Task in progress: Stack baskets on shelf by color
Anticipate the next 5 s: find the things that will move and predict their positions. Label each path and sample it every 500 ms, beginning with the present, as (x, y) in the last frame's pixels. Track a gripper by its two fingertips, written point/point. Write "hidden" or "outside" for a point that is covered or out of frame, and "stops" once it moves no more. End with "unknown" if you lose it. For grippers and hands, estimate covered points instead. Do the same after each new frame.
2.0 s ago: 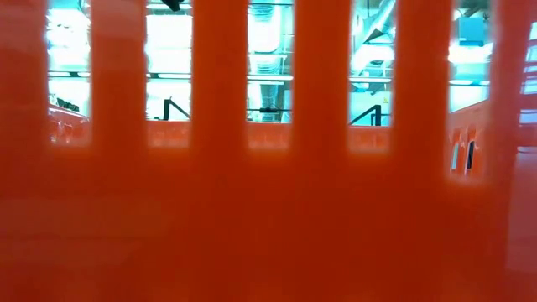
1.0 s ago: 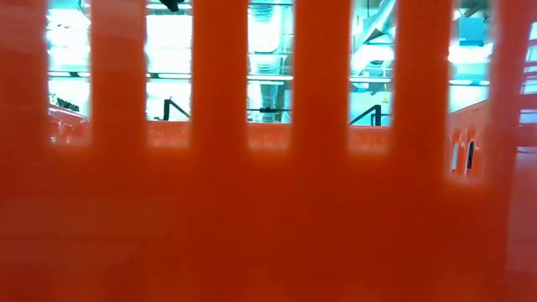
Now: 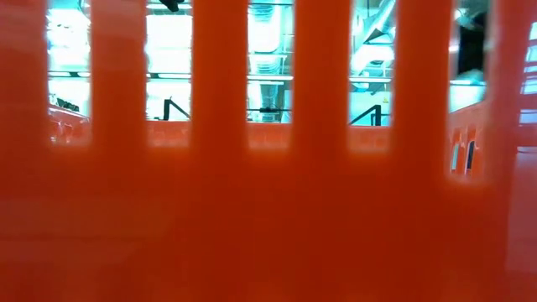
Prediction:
black plastic basket: hidden (325, 62) (309, 83) (321, 101) (331, 115) (337, 131) (337, 134) (337, 134) stops
right gripper: (438, 75)/(443, 77) (334, 55)/(339, 57) (319, 74)/(324, 76) (328, 91)/(333, 93) (337, 104)/(342, 106) (341, 119)/(346, 121) (340, 122)/(346, 123) (340, 123)/(345, 124) (340, 124)/(345, 125) stops

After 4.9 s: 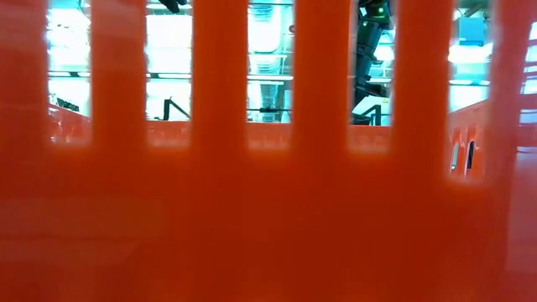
right gripper: (337, 126)/(346, 128) (331, 120)/(346, 122) (334, 114)/(351, 118) (338, 110)/(356, 115) (342, 130)/(362, 133) (337, 123)/(354, 125) (341, 129)/(355, 131) (351, 138)/(361, 139) (361, 135)/(368, 136) (327, 77)/(337, 81) (428, 96)/(446, 101)

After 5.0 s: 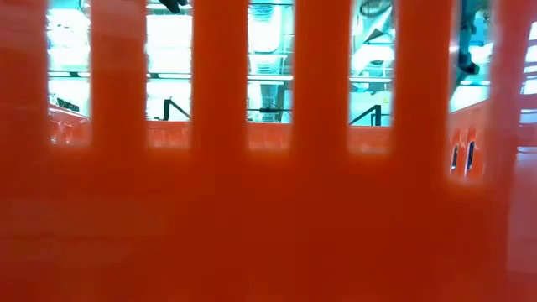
red plastic basket: hidden hidden hidden hidden hidden hidden hidden (439, 133) (388, 68) (338, 96) (294, 62)
left gripper: (175, 13)/(185, 4) (175, 13)/(185, 4) (175, 13)/(185, 4) (175, 13)/(185, 4) (175, 13)/(185, 4) (175, 13)/(185, 4) (176, 13)/(185, 4) (178, 15)/(188, 6) (183, 20)/(197, 11) (190, 27)/(206, 16) (207, 34)/(227, 20)
right gripper: (428, 96)/(446, 101) (428, 133)/(445, 138) (422, 143)/(441, 146) (415, 154)/(436, 155) (421, 150)/(441, 152) (423, 156)/(439, 158) (433, 159)/(439, 161) (439, 125)/(445, 127) (407, 65)/(413, 67) (362, 96)/(368, 98) (318, 56)/(324, 58)

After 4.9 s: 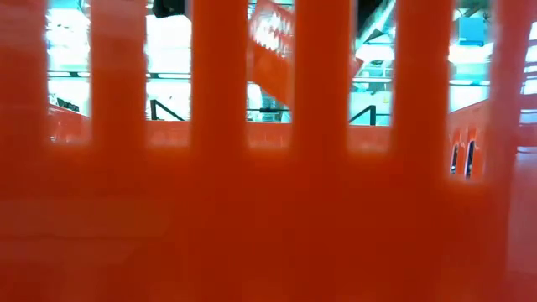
red plastic basket: (299, 60) (274, 68) (250, 76) (246, 81) (242, 87) (237, 77) (230, 56) (232, 53) (241, 53) (244, 57) (240, 64)
left gripper: (206, 35)/(227, 21) (208, 27)/(231, 16) (210, 18)/(235, 10) (210, 18)/(235, 10) (210, 17)/(235, 10) (210, 17)/(235, 10) (210, 17)/(235, 10) (210, 18)/(235, 11) (211, 20)/(235, 15) (212, 25)/(235, 20) (213, 32)/(235, 27)
right gripper: (320, 55)/(326, 56) (310, 64)/(316, 66) (301, 74)/(307, 75) (291, 81)/(297, 83) (280, 90)/(286, 91) (270, 81)/(275, 82) (259, 58)/(264, 60) (261, 53)/(267, 55) (261, 52)/(266, 54) (257, 52)/(262, 53) (253, 52)/(258, 53)

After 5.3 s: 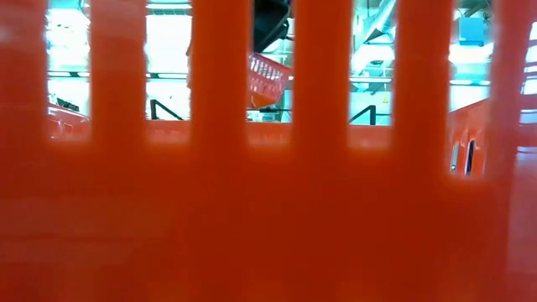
red plastic basket: (237, 69) (236, 68) (240, 68) (232, 61) (230, 59) (235, 65) (225, 70) (218, 74) (224, 89) (227, 94) (217, 77)
left gripper: (214, 35)/(235, 30) (214, 37)/(235, 32) (214, 39)/(233, 35) (214, 40)/(232, 36) (215, 42)/(229, 39) (216, 48)/(226, 47) (216, 59)/(223, 58) (216, 68)/(221, 68) (219, 83)/(224, 83) (221, 89)/(226, 89) (210, 73)/(216, 73)
right gripper: (250, 53)/(256, 54) (248, 52)/(253, 53) (248, 55)/(253, 55) (244, 52)/(250, 53) (240, 49)/(248, 51) (243, 45)/(255, 49) (276, 38)/(291, 44) (305, 29)/(323, 37) outside outside outside

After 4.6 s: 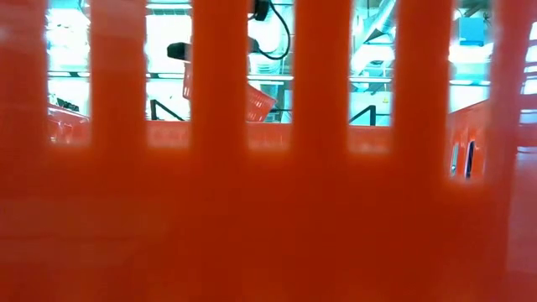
red plastic basket: (227, 95) (215, 73) (225, 73) (216, 112) (213, 113) (209, 118) (207, 122) (208, 120) (208, 115) (209, 110) (210, 121)
left gripper: (222, 90)/(227, 90) (208, 69)/(213, 69) (210, 70)/(215, 70) (203, 107)/(208, 107) (201, 107)/(206, 107) (196, 112)/(201, 112) (194, 117)/(199, 116) (194, 114)/(199, 113) (195, 109)/(200, 108) (196, 103)/(201, 103) (197, 116)/(202, 115)
right gripper: outside outside (424, 25)/(445, 31) (424, 27)/(445, 32) (424, 27)/(445, 32) (424, 27)/(445, 32) (421, 27)/(442, 32) (400, 29)/(421, 35) (368, 34)/(387, 40) (335, 38)/(354, 44) (327, 36)/(346, 43)

